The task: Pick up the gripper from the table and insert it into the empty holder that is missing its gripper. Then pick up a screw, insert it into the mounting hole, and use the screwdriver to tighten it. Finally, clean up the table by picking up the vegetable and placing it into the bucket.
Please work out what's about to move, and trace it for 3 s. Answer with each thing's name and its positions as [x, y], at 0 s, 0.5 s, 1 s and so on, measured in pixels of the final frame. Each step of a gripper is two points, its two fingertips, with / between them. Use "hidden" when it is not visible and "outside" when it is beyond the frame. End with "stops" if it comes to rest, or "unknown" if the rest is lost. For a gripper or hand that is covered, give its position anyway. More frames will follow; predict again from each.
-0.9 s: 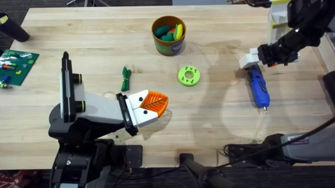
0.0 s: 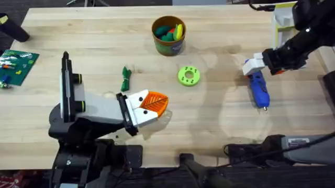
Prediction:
blue electric screwdriver: [258, 86] [258, 86] [258, 85] [258, 81] [260, 64] [272, 25] hidden
robot's right gripper: [249, 75]/[273, 73] [246, 74]/[269, 71] [244, 77]/[265, 75] [255, 75]/[255, 75] [256, 74]/[256, 74] [275, 10]/[275, 10] outside

